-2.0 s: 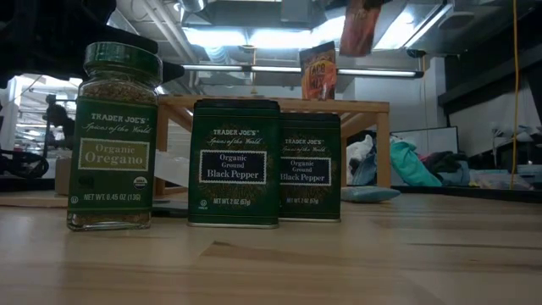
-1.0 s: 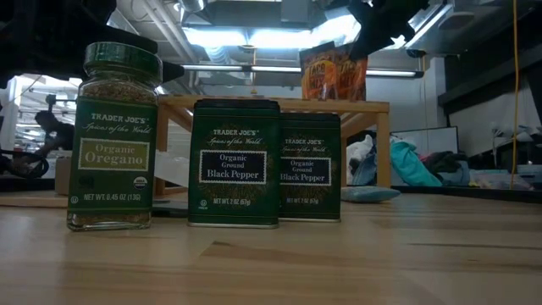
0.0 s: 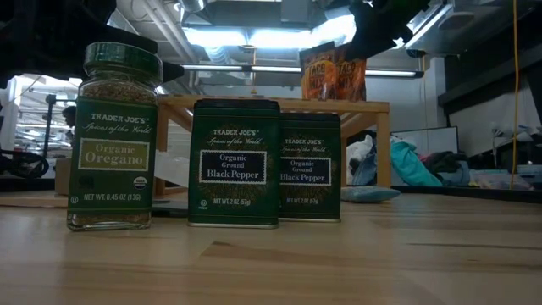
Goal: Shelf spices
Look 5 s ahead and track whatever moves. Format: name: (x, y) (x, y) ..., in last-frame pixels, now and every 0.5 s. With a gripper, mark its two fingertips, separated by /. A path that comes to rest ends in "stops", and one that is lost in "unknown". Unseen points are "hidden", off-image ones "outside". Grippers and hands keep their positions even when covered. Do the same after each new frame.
glass oregano jar: (115, 138) (115, 138) (115, 138) (115, 138) (115, 138) (115, 138) (115, 138) (115, 138) (115, 138) (120, 139) (139, 89)
robot's left gripper: (183, 70)/(159, 53) (183, 70)/(159, 53) (181, 67)/(149, 46) (181, 67)/(149, 45) (181, 66)/(149, 45) (184, 55)/(154, 12) (126, 74)/outside (94, 137)/(32, 83) (134, 170)/(91, 150) (167, 184)/(152, 183) (171, 151)/(165, 151)
robot's right gripper: (343, 54)/(353, 55) (332, 22)/(345, 30) outside outside (437, 60)/(426, 73) (411, 141)/(413, 138) (405, 159)/(408, 156) (406, 160)/(410, 160) (404, 157)/(408, 159) stops

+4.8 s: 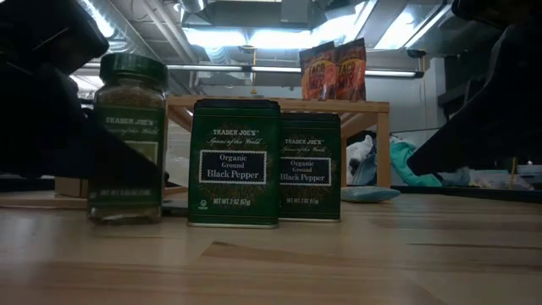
glass oregano jar: (129, 140) (153, 12) (191, 21) (228, 31) (260, 42) (267, 61) (272, 75) (275, 76) stops
robot's left gripper: (167, 176)/(161, 176) (188, 43)/(181, 32) outside (246, 39)/(245, 33) (278, 58)/(278, 54) (279, 91)/(280, 88) (279, 92)/(283, 86) (282, 76)/(287, 67) (243, 31)/(242, 15) (170, 58)/(150, 31) (152, 113)/(129, 83)
robot's right gripper: (403, 156)/(406, 156) (397, 147)/(402, 150) (386, 129)/(394, 141) (366, 118)/(381, 134) (340, 130)/(361, 143) (339, 125)/(360, 141) (340, 126)/(360, 142) (340, 126)/(360, 142) (343, 132)/(362, 148) (387, 143)/(394, 161) (497, 126)/(462, 153)

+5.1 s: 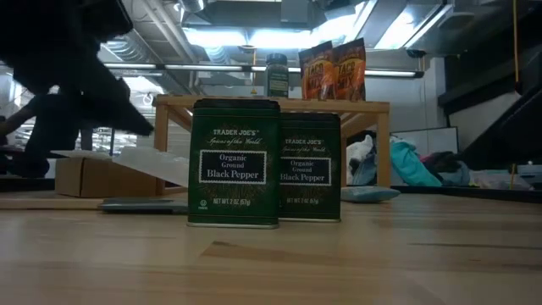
green black pepper tin: (235, 164) (235, 164) (235, 164) (235, 164) (245, 138) (244, 72) (231, 6) (229, 33) (235, 55) (242, 78) (242, 83)
robot's left gripper: (155, 129)/(131, 102) (185, 185)/(165, 185) (225, 156)/(211, 156) (230, 151)/(223, 148) (232, 130)/(227, 129) (234, 34)/(230, 26) outside (215, 28)/(217, 26) (223, 75)/(225, 73) (232, 82)/(234, 80) (231, 83)/(236, 78)
robot's right gripper: (494, 126)/(460, 151) (487, 124)/(455, 149) (483, 120)/(453, 146) (481, 120)/(452, 146) (481, 120)/(452, 146) (483, 120)/(453, 146) (481, 116)/(452, 144) (472, 106)/(448, 139) (462, 90)/(442, 130) (455, 83)/(438, 125) (454, 80)/(438, 123)

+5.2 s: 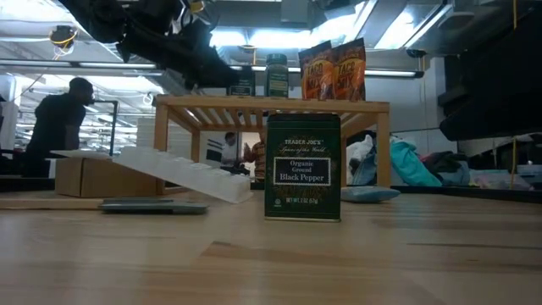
robot's left gripper: (232, 82)/(236, 77) (227, 48)/(231, 40) (191, 39)/(178, 17) (188, 83)/(173, 70) (219, 149)/(207, 148) (248, 142)/(242, 140) (253, 129)/(244, 119) (259, 127)/(252, 118) (270, 125)/(261, 116) (273, 156)/(263, 150) (294, 137)/(287, 128)
robot's right gripper: (455, 80)/(438, 123) (455, 80)/(438, 124) (469, 88)/(445, 131) (480, 93)/(450, 136) (484, 96)/(451, 137) stops

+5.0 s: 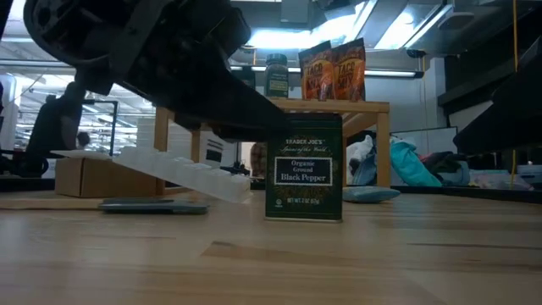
green black pepper tin: (305, 167) (307, 166) (297, 128) (270, 54) (242, 39) (232, 61) (234, 76) stops
robot's left gripper: (294, 137)/(287, 128) (331, 187)/(329, 191) (333, 146)/(332, 146) (292, 52)/(291, 50) (247, 39)/(249, 37) (232, 74)/(234, 74) (242, 87)/(244, 86) (246, 86)/(248, 85) (243, 88)/(248, 86) (236, 55)/(241, 51) (199, 3)/outside
robot's right gripper: (484, 96)/(451, 137) (484, 96)/(451, 137) (484, 94)/(451, 136) (484, 94)/(451, 136) (484, 94)/(451, 136) (484, 96)/(451, 137) (484, 96)/(451, 137) (484, 97)/(451, 137) (484, 97)/(451, 138) (484, 96)/(451, 137) (484, 24)/(445, 85)

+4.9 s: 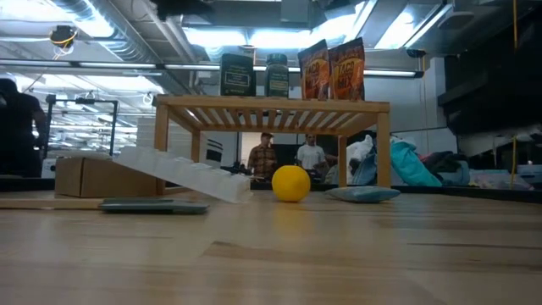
robot's left gripper: (211, 10)/(214, 1) (132, 23)/(128, 9) (112, 34)/(103, 18) (140, 26)/(119, 4) (133, 64)/(108, 49) (129, 70)/(100, 59) (127, 76)/(99, 64) (124, 93)/(97, 78) (135, 98)/(115, 85) (138, 100)/(120, 88) (145, 67)/(126, 56)
robot's right gripper: (479, 78)/(447, 122) outside outside outside outside outside outside outside outside (478, 13)/(435, 34) (436, 44)/(407, 62)

